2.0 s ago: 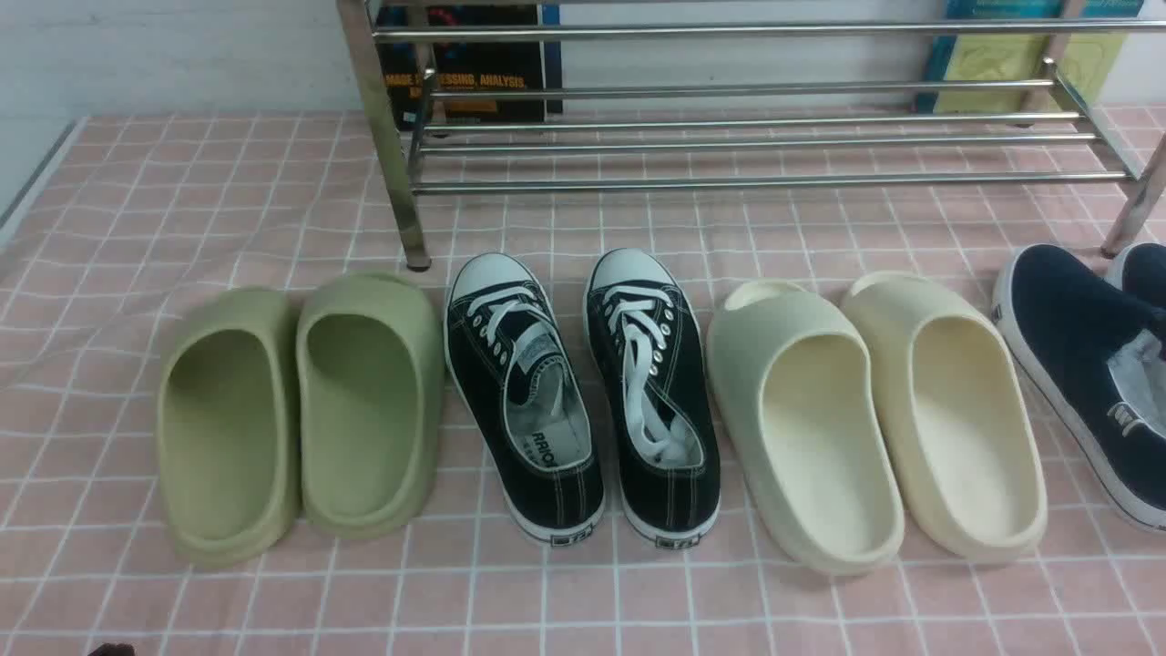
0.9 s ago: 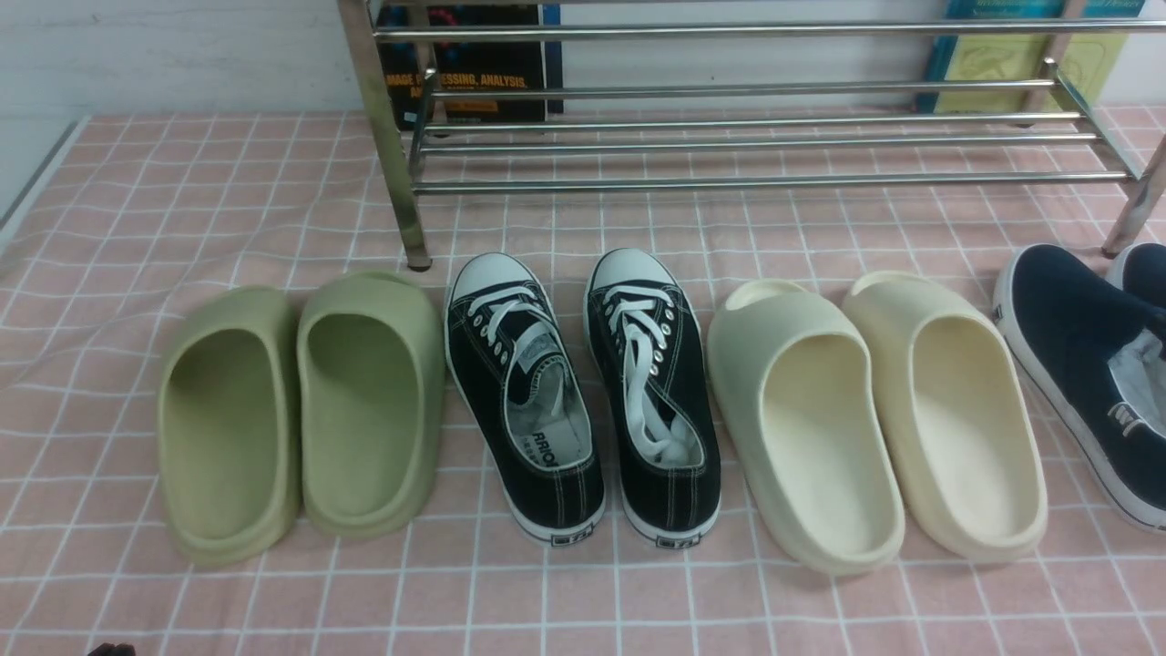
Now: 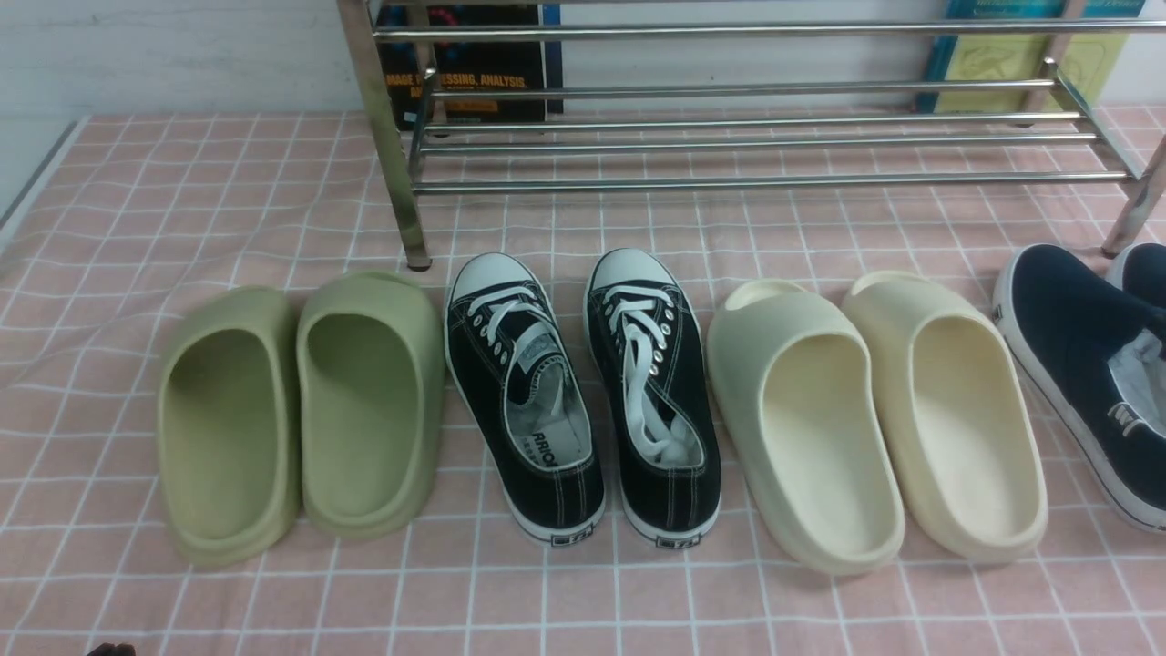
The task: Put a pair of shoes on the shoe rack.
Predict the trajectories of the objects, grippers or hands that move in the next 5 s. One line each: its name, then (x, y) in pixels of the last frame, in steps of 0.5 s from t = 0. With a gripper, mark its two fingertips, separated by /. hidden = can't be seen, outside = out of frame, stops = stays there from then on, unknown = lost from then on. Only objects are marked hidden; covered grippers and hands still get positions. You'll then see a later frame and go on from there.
navy canvas shoe: (1100, 379) (1100, 379) (1100, 379) (1100, 379) (1099, 364) (1090, 289) (1043, 224) (971, 167) (937, 136) (929, 126) (919, 128)
right gripper: outside outside outside (1129, 456)/(1144, 420) (1088, 436)/(1112, 408) (1079, 356)/(1099, 334) (1021, 283)/(1040, 263) (931, 214)/(950, 195) (901, 176)/(921, 158) (917, 148)/(937, 132) (958, 79)/(978, 65)

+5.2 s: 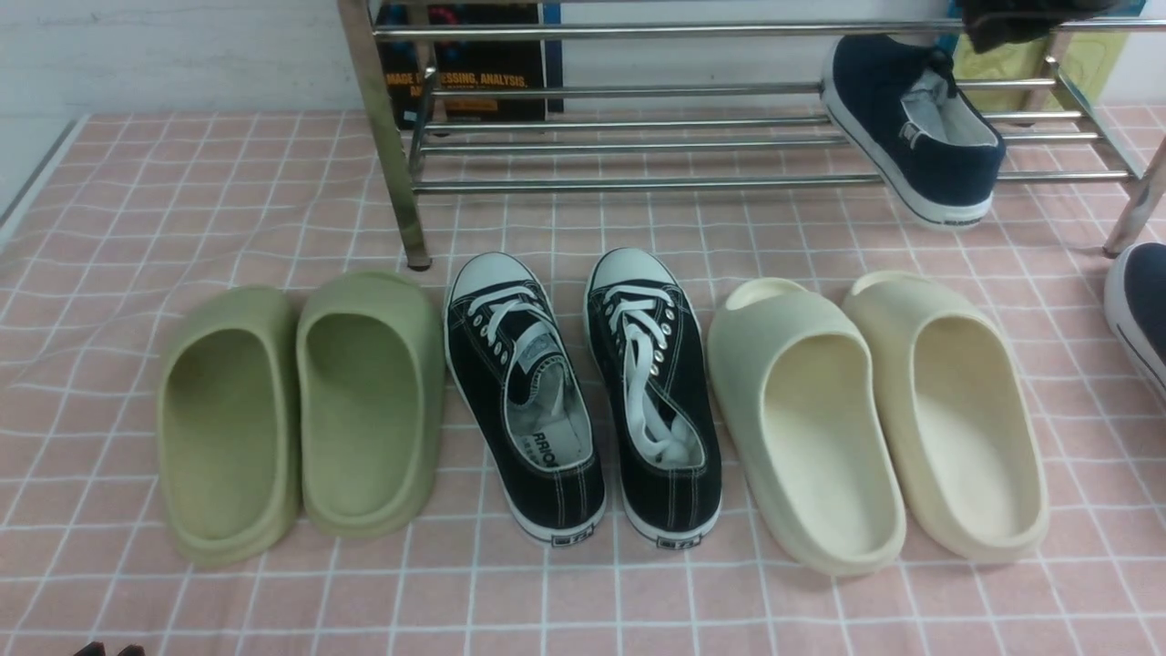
navy canvas shoe: (1148, 321) (1148, 321) (1135, 254) (1107, 155) (1046, 108) (1031, 122) (1031, 132) stops
right gripper: (975, 51)/(995, 38) outside (1155, 369)/(1163, 341) (1128, 264)/(1144, 241) (1031, 188)/(1049, 169) (1015, 210)/(1035, 190) (1055, 148)/(1084, 133) (1128, 175)/(1158, 163) (1126, 261)/(1148, 249) (1091, 226)/(1111, 215) outside

